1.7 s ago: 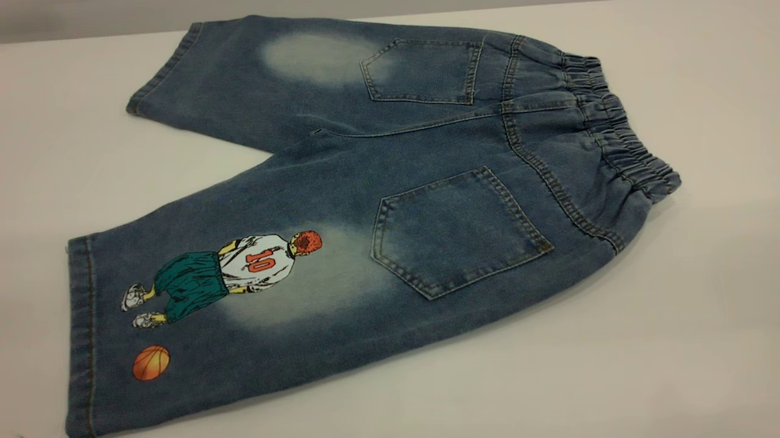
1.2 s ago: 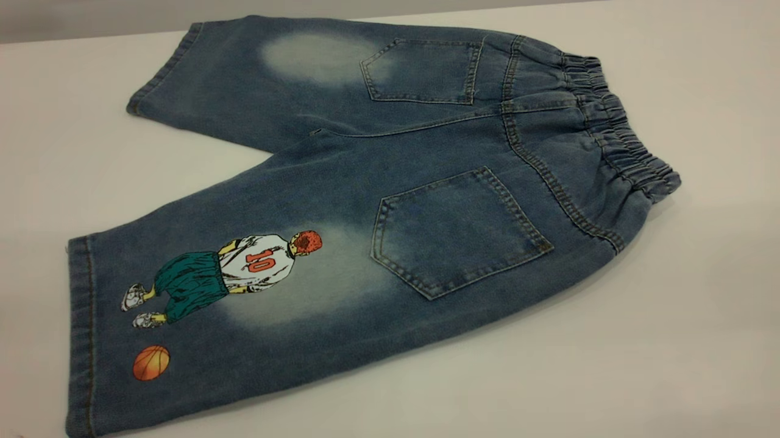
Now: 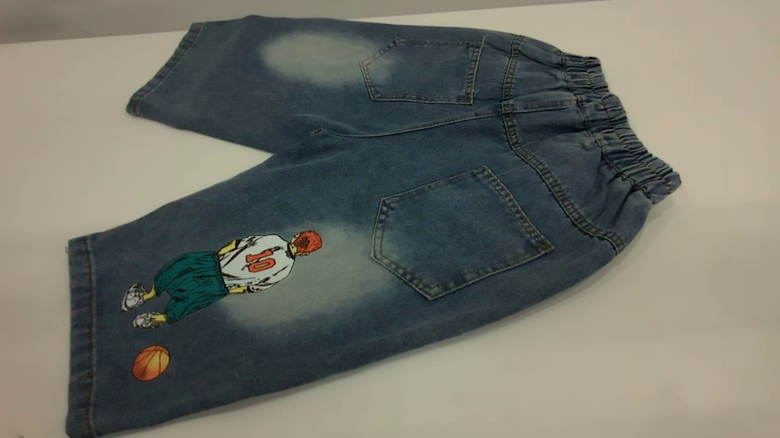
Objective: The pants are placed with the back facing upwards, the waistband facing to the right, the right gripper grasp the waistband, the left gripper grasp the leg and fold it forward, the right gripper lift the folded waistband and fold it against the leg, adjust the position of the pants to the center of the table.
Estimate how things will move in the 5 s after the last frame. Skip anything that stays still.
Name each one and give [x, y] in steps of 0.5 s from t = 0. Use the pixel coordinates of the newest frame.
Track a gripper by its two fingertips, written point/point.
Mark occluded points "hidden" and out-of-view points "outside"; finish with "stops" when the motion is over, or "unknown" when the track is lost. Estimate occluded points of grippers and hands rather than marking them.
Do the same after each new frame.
robot's right gripper: outside outside outside outside outside outside/[771, 14] [698, 95]/[719, 138] [677, 160]/[699, 199] [659, 150]/[675, 189] [663, 165]/[672, 187] [668, 166]/[669, 169]

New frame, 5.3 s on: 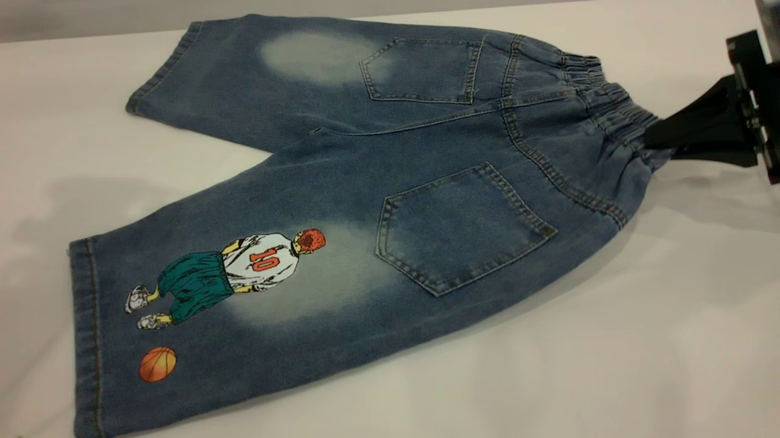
blue denim pants: [364, 201] [366, 198] [366, 198] [367, 198] [367, 198] [368, 198] [370, 194] [374, 182] [385, 138] [395, 94] [380, 61]
robot's left gripper: outside [36, 129]/[95, 135] [51, 288]/[107, 301] [66, 367]/[123, 376] [82, 406]/[138, 416] [123, 407]/[175, 423] [139, 413]/[155, 418] [159, 368]/[167, 371] [185, 209]/[193, 211] [206, 57]/[214, 59] outside
robot's right gripper: [676, 140]/[677, 143] [681, 126]/[682, 128] [681, 125]/[682, 128] [681, 125]/[682, 128] [681, 125]/[682, 128] [681, 126]/[682, 128] [681, 125]/[682, 128] [688, 118]/[689, 121] [699, 92]/[701, 95] [706, 26]/[707, 29] outside

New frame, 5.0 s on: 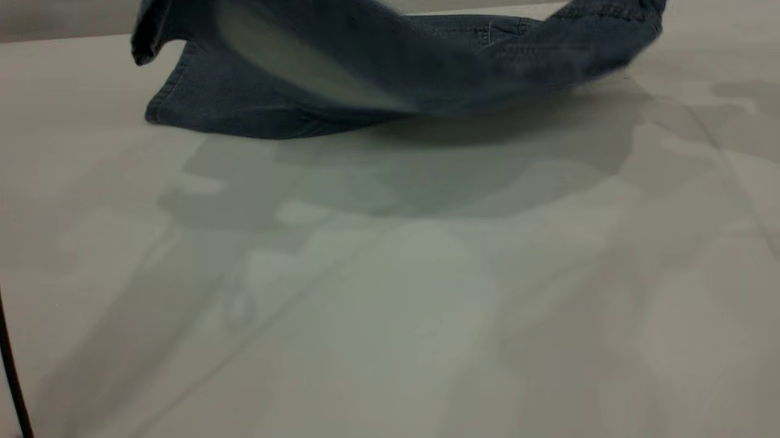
blue denim pants: [380, 61] [356, 51] [360, 52] [362, 51] [362, 52] [361, 51] [359, 50] [357, 47] [356, 47] [352, 47] [344, 49]

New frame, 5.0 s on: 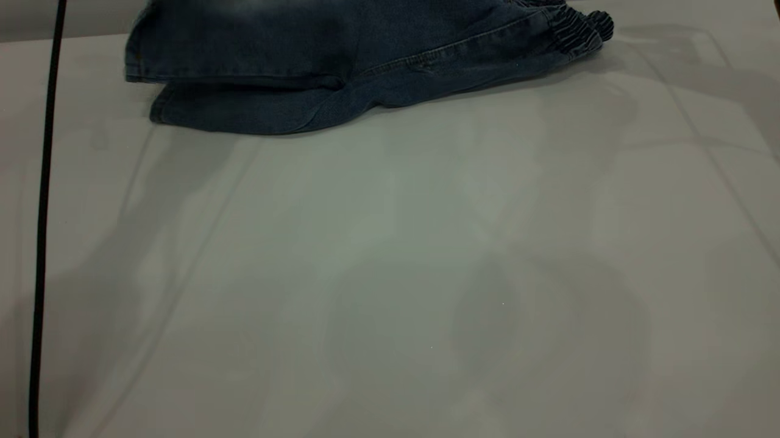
blue denim pants: [344, 49] [345, 53] [346, 56] [346, 56] [346, 56] [344, 56] [342, 55] [339, 53] [331, 51] [322, 50] [313, 50]
robot's left gripper: outside outside outside outside/[289, 1] outside/[298, 1] outside/[299, 0] outside/[299, 0] outside/[319, 7] [315, 12]/[353, 23] [340, 58]/[376, 67] [338, 67]/[373, 77]
robot's right gripper: outside outside outside/[650, 33] [619, 21]/[632, 62] [617, 20]/[630, 59] [572, 16]/[588, 51] [573, 35]/[576, 40] outside/[589, 1] outside outside outside

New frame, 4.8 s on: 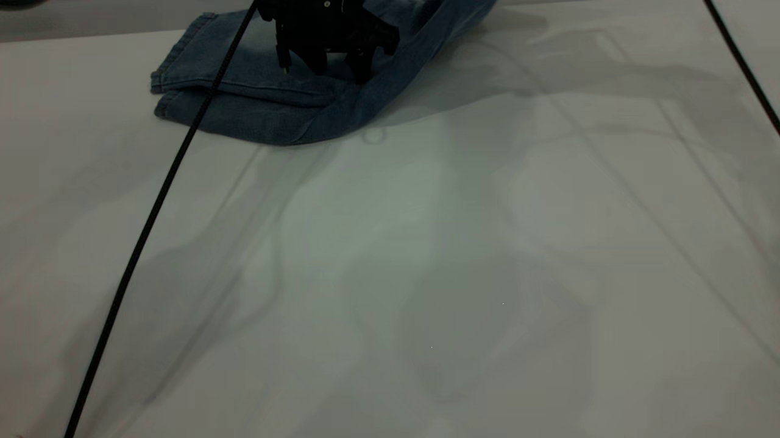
blue denim pants: [316, 50] [310, 50] [306, 50] [304, 51] [303, 52] [289, 56] [275, 61] [274, 67] [272, 73] stops
robot's left gripper: [339, 67]/[374, 77] [334, 63]/[369, 74] outside [224, 12]/[260, 17] [237, 69]/[270, 75] [237, 72]/[271, 77] [226, 3]/[262, 8] outside outside outside outside

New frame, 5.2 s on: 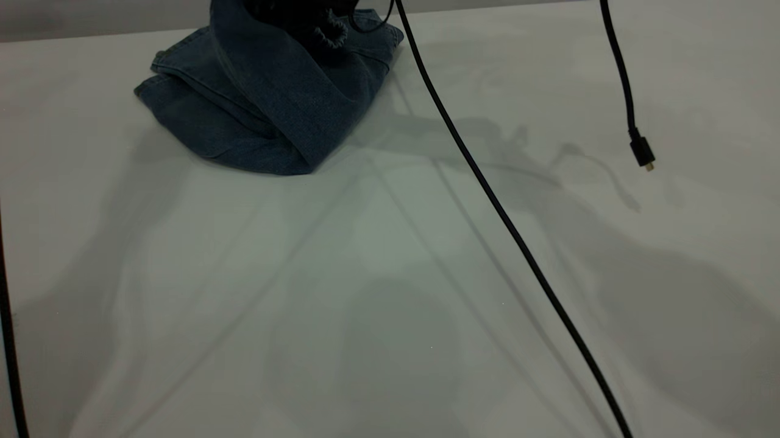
blue denim pants: [271, 79] [268, 75] [257, 83] [255, 84] [255, 84] [255, 84] [255, 84] [255, 84] [255, 84] [257, 86] [301, 98]
robot's left gripper: outside outside outside outside outside outside outside outside [209, 48]/[244, 58] [234, 87]/[266, 98] [286, 107]/[318, 116]

